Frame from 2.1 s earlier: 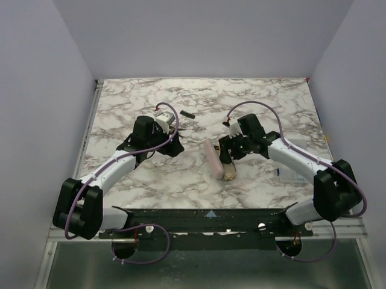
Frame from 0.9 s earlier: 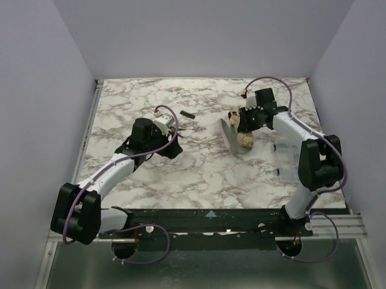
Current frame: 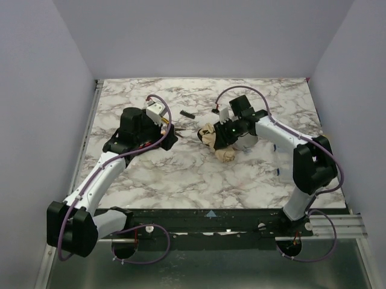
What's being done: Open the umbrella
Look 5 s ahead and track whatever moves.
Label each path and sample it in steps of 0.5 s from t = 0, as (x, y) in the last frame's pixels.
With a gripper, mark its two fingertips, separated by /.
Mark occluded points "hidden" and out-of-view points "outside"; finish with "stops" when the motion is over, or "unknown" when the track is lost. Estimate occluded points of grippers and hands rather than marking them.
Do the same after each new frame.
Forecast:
beige folding umbrella with black lining: (217, 143) (238, 126) (233, 102) (231, 108) (226, 132) (220, 142) (222, 145) (221, 146) (212, 144) (215, 153) (222, 159)
pink clamshell umbrella case: (241, 135) (256, 117) (258, 112) (255, 111) stops
robot's left gripper: (161, 128)/(178, 138) (159, 125)/(176, 137) (163, 111)/(177, 129) (175, 109)/(184, 128) (197, 126)/(198, 142) (208, 132)/(207, 146) (214, 140)/(213, 144) (203, 136)/(203, 137) (182, 117)/(182, 118) (187, 124)/(187, 144) (192, 134)/(188, 147)
robot's right gripper: (216, 147)/(219, 144) (236, 130)/(240, 127) (231, 107)/(234, 105) (230, 115)/(232, 109) (228, 138)/(229, 130) (224, 147)/(223, 139) (223, 149)/(222, 141) (223, 150)/(223, 143) (222, 151)/(222, 144) (222, 160)/(222, 154) (221, 164)/(222, 158)

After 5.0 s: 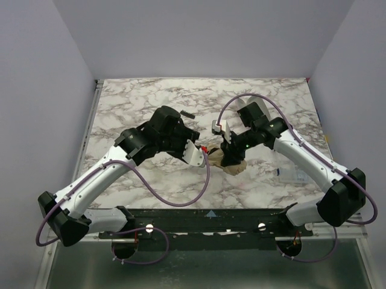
beige folding umbrella with black lining: (222, 159) (221, 159) (218, 159) (215, 159) (211, 157) (212, 160) (213, 167) (216, 154) (205, 107) (202, 118) (200, 123)
robot's left gripper: (192, 134)/(188, 147) (186, 132)/(183, 141) (167, 126)/(165, 134) (150, 123)/(148, 130) (147, 127)/(145, 134) (150, 123)/(146, 139) (162, 120)/(159, 140) (180, 136)/(179, 154) (196, 129)/(197, 142) (213, 147)/(210, 155) (215, 145)/(212, 152)
robot's right gripper: (221, 164)/(222, 158) (222, 165)/(223, 160) (226, 167)/(226, 162) (230, 172)/(231, 166) (228, 169)/(228, 163) (229, 173)/(230, 167) (234, 179)/(234, 174) (229, 166)/(230, 161) (219, 134)/(221, 131) (216, 143)/(217, 141) (216, 148)/(217, 145)

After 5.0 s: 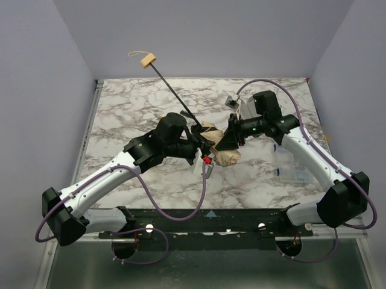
beige folding umbrella with black lining: (200, 123) (200, 124) (201, 125) (199, 123) (202, 108) (204, 98) (205, 92) (203, 98) (199, 118) (206, 124) (209, 128)
robot's left gripper: (215, 145)/(212, 152) (215, 147)/(213, 152) (213, 151)/(213, 151) (205, 159)/(205, 160) (194, 145)/(194, 158) (183, 93)/(193, 101) (195, 85)/(202, 86) (201, 82)/(202, 82) (207, 103)/(207, 104) (212, 101)/(212, 103) (216, 100)/(217, 102)
robot's right gripper: (215, 148)/(217, 145) (215, 149)/(216, 146) (215, 148)/(216, 146) (215, 146)/(216, 143) (216, 136)/(218, 133) (216, 122)/(217, 119) (215, 125)/(216, 121) (213, 127)/(215, 121) (218, 116)/(226, 102) (216, 118)/(221, 104) (205, 118)/(206, 110)

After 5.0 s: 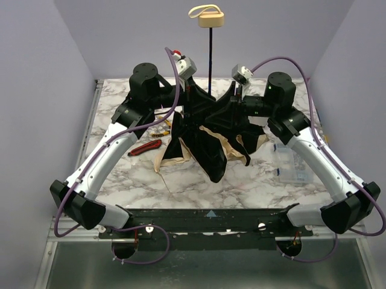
beige folding umbrella with black lining: (209, 128) (209, 136) (209, 140) (207, 143) (208, 137) (209, 132) (214, 124) (213, 122) (216, 125) (213, 132) (204, 138)
robot's left gripper: (216, 100)/(217, 102) (211, 90)/(214, 96) (212, 82)/(215, 87) (217, 92)/(218, 94) (198, 85)/(204, 98) (198, 107)/(202, 119) (195, 136)/(196, 148) (181, 163)/(179, 173) (188, 113)/(192, 130) (195, 118)/(197, 127) (170, 106)/(178, 126)
robot's right gripper: (206, 119)/(207, 110) (204, 119)/(204, 119) (204, 124)/(204, 124) (202, 117)/(203, 114) (202, 109)/(203, 108) (204, 103)/(204, 102) (208, 89)/(208, 88) (211, 82)/(212, 82) (209, 90)/(209, 89) (208, 88)/(209, 87) (208, 92)/(208, 91)

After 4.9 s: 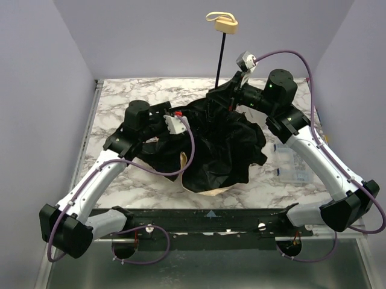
beige folding umbrella with black lining: (205, 138) (201, 136) (200, 134) (199, 134) (200, 135) (202, 136) (203, 138) stops
robot's left gripper: (171, 108)/(177, 127) (189, 97)/(193, 104) (201, 103)/(204, 105) (183, 95)/(196, 104) (196, 109)/(197, 114) (212, 141)/(211, 150) (210, 127)/(210, 140) (225, 117)/(225, 126) (215, 113)/(219, 129) (201, 90)/(207, 100) (206, 94)/(210, 99)
robot's right gripper: (208, 92)/(209, 91) (206, 91)/(206, 90) (203, 92)/(204, 91) (206, 88)/(206, 88) (204, 88)/(205, 88) (204, 85)/(205, 84) (207, 81)/(208, 80) (205, 82)/(206, 81) (204, 82)/(205, 82) stops

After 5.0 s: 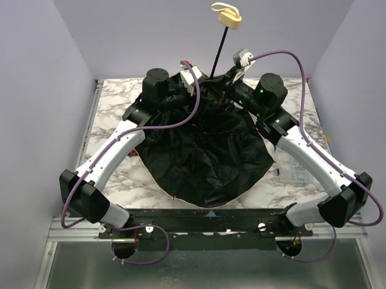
beige folding umbrella with black lining: (203, 140) (200, 134) (198, 131) (197, 132) (195, 133) (191, 133) (186, 134) (179, 125) (178, 126) (181, 135) (185, 139)
robot's left gripper: (206, 94)/(210, 99) (201, 92)/(206, 98) (199, 89)/(205, 97) (199, 92)/(204, 100) (198, 94)/(203, 103) (196, 95)/(203, 104) (194, 105)/(199, 111) (195, 95)/(198, 99) (194, 102)/(196, 104) (194, 106)/(195, 107) (201, 107)/(202, 109)
robot's right gripper: (202, 81)/(202, 81) (199, 77)/(200, 77) (200, 76)/(200, 76) (199, 79)/(200, 78) (199, 80)/(200, 80) (199, 80)/(200, 79) (198, 81)/(199, 80) (198, 73)/(198, 72) (197, 75)/(205, 66) (201, 79)/(208, 70) (193, 85)/(198, 79)

